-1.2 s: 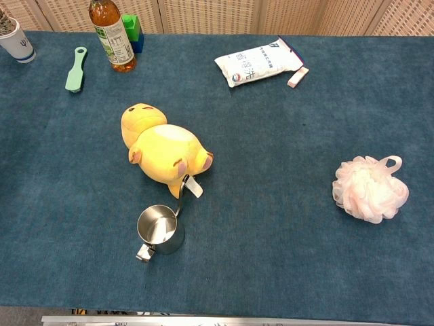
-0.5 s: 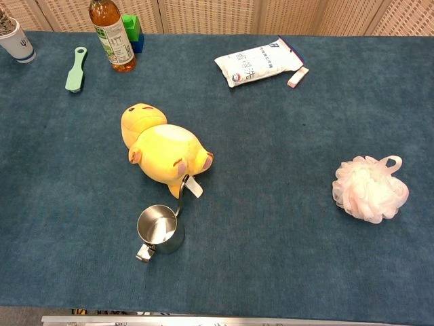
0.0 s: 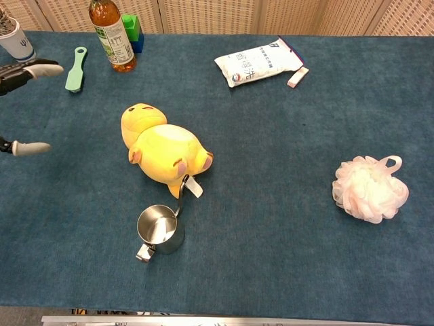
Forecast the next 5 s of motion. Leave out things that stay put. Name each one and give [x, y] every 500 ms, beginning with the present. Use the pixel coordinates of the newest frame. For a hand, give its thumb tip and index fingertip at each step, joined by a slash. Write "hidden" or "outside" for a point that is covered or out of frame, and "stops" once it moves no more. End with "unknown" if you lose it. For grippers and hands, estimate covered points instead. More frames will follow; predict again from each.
five-fingered robot hand: [50, 147]/[62, 69] [98, 133]/[126, 86] [126, 137]/[156, 101] [143, 146]/[173, 107] [171, 161]/[198, 120] [180, 172]/[203, 129] [166, 173]/[193, 128] [183, 168]/[207, 128] [187, 177]/[209, 137] [171, 175]/[195, 131] [179, 169]/[203, 127]

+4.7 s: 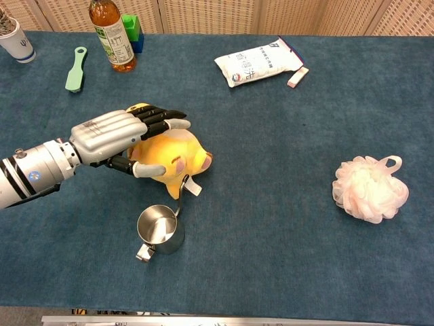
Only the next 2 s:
five-fingered robot hand: [165, 170]/[190, 124] [189, 169]/[212, 128] [173, 184]/[197, 139] [134, 153]/[158, 103] [62, 118]/[60, 42]

